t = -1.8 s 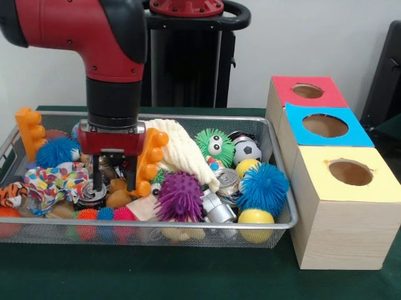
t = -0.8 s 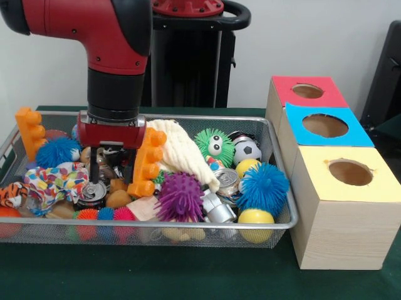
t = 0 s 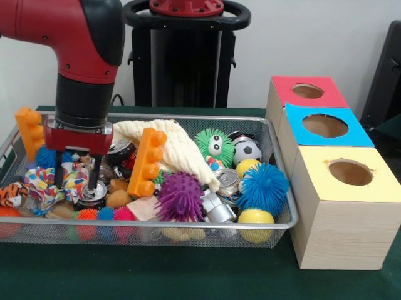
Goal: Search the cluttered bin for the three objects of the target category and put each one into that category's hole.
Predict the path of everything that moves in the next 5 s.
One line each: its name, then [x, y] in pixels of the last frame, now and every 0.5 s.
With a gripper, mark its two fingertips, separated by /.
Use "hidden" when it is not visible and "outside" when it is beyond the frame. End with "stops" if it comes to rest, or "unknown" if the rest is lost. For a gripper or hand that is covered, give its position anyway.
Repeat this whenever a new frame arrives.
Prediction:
polka-dot cloth: [55, 184] [38, 173] [35, 174] [33, 175] [30, 173] [31, 172] [38, 137] [62, 132] [89, 152] [97, 157] [99, 157]
long orange building block: [147, 163] [147, 163] [147, 163] [147, 163] [147, 163] [147, 163] [147, 163] [147, 163] [146, 163] [150, 169] [152, 169]
orange ball: [7, 223] [8, 223] [9, 223] [18, 221] [31, 223] [54, 223] [43, 223] [38, 223] [45, 223] [54, 223] [53, 223]
plush tiger: [11, 195] [10, 194] [8, 194] [7, 191] [4, 207] stops
crushed dark soda can: [120, 152] [120, 152] [120, 152] [120, 152] [120, 152] [120, 152] [120, 152] [120, 152] [122, 152] [140, 149] [143, 148]
gripper: [87, 187]/[62, 186] [53, 187]/[27, 184] [39, 188]/[14, 185] [44, 191]/[22, 188] [25, 189]/[25, 189] [26, 186]/[26, 186] [34, 149]/[34, 149] [59, 142]/[59, 142] [91, 163]/[91, 163] [118, 168]/[95, 167] [121, 165]/[99, 165]

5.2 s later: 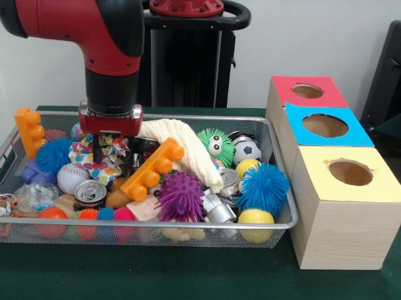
polka-dot cloth: [100, 157] [91, 154] [79, 161] [77, 162] [83, 165] [90, 170] stops
crushed dark soda can: [144, 148] [132, 154] stops
gripper: [122, 164]/[99, 163] [112, 157]/[88, 156] [84, 147]/[58, 144] [71, 146]/[45, 143] [79, 155]/[53, 152] [86, 159]/[59, 157] [83, 160]/[56, 157] [59, 161]/[31, 157] [45, 164]/[16, 160] [55, 184]/[28, 182] [59, 185]/[34, 182]

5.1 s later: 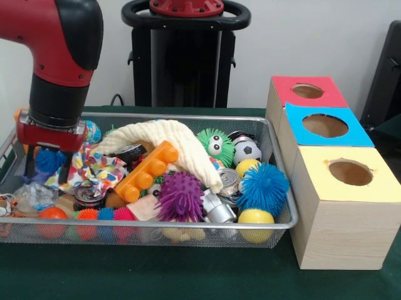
polka-dot cloth: [86, 170] [82, 168] [82, 168] [82, 168] [83, 168] [83, 168] [87, 168] [88, 161] [83, 155] stops
orange ball: [52, 223] [52, 223] [52, 223] [52, 223] [52, 223] [51, 223] [39, 223] [30, 222] [47, 223] [49, 223] [41, 223]
gripper: [56, 183]/[31, 180] [32, 171]/[6, 166] [10, 178]/outside [8, 191]/outside [34, 205]/[7, 201] [42, 206]/[15, 203] [60, 201]/[34, 199] [63, 184]/[39, 181] [46, 169]/[21, 165] [32, 170]/[6, 165] [33, 182]/[7, 177]

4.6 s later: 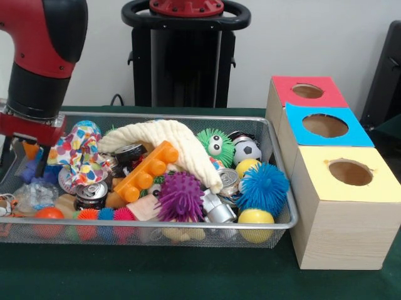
polka-dot cloth: [80, 156] [80, 156] [85, 156] [86, 160] [85, 161] [85, 161] [87, 158] [88, 154] [85, 151] [87, 151] [89, 152]
orange ball: [49, 223] [38, 223] [31, 223] [35, 223] [41, 223] [41, 223] [36, 223] [32, 223] [34, 223] [38, 223] [41, 223]
gripper: [30, 175]/[4, 169] [36, 183]/[10, 179] [49, 188]/[24, 184] [58, 188]/[33, 185] [54, 182]/[29, 178] [42, 174]/[16, 169] [43, 170]/[18, 165] [47, 168]/[23, 164] [50, 169]/[27, 164] [50, 172]/[27, 169] [49, 178]/[26, 174]

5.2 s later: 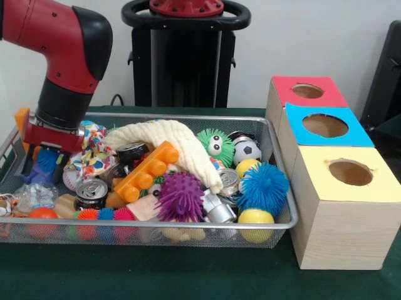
orange ball: [43, 223] [41, 223] [45, 223] [49, 223] [51, 223] stops
crumpled clear plastic bottle: [36, 197] [36, 197] [35, 199] [35, 199] [35, 199] [35, 199] [35, 200] [34, 201] [32, 203] stops
gripper: [49, 179]/[26, 175] [48, 181]/[25, 177] [47, 184]/[25, 180] [48, 182]/[25, 179] [47, 182]/[25, 179] [40, 183]/[17, 179] [36, 187]/[14, 183] [29, 190]/[6, 187] [27, 195]/[4, 192] [26, 201]/[0, 198] [27, 200]/[2, 199]

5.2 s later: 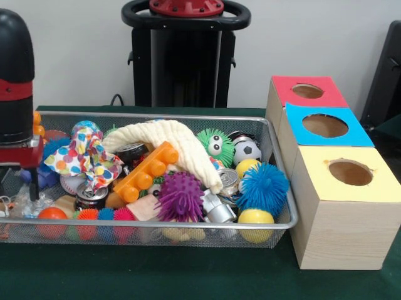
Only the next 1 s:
orange ball: [52, 223] [57, 223] [61, 220]
plush tiger: [1, 211] [3, 211] [23, 212]
crumpled clear plastic bottle: [32, 205] [38, 204] [66, 194]
crushed black can with silver top: [91, 196] [93, 196] [107, 199]
gripper: [29, 201]/[3, 203] [39, 203]/[14, 208] [76, 212]/[51, 220]

